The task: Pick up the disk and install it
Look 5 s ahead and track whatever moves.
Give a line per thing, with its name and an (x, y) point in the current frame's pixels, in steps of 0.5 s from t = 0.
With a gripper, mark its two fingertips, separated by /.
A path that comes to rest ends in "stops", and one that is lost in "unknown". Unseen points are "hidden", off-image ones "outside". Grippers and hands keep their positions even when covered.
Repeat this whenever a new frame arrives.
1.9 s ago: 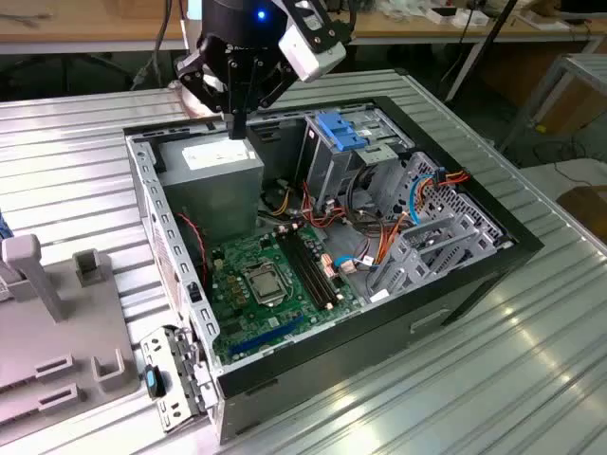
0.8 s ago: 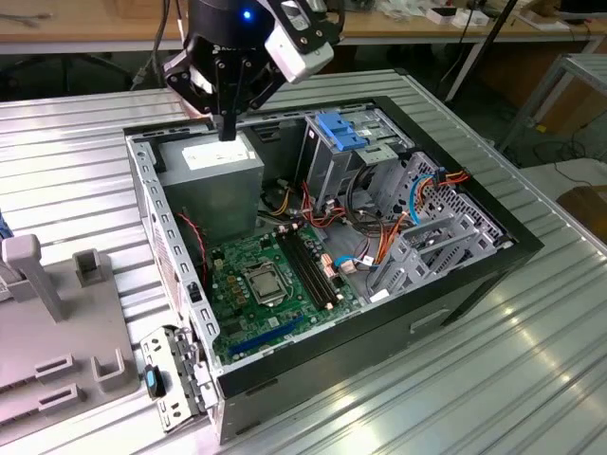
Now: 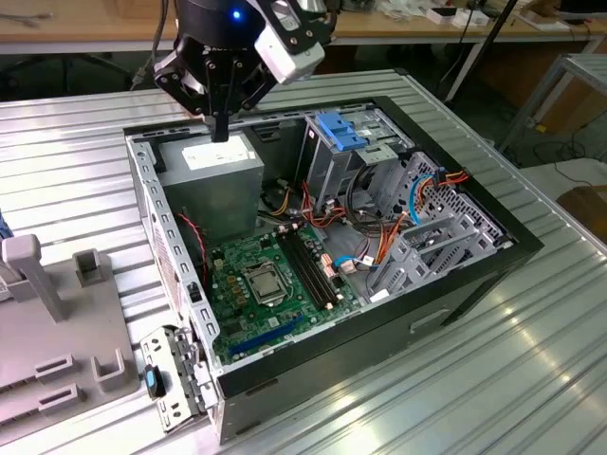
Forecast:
gripper: (224, 140)/(224, 140) (219, 141)/(218, 141) (211, 143)/(211, 143) (204, 144)/(203, 144) (196, 145)/(196, 145) (188, 145)/(188, 145) (178, 143)/(178, 143) (164, 143)/(163, 143) (149, 144)/(148, 144) (134, 146)/(134, 146) (112, 148)/(111, 148)

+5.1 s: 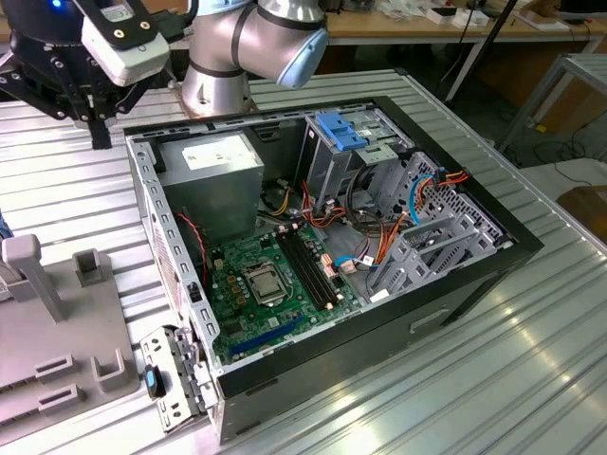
gripper: (109, 148)/(108, 148) (86, 148)/(86, 148) (60, 151)/(60, 151) (38, 154)/(37, 154) (17, 157)/(16, 157) outside outside outside outside outside outside

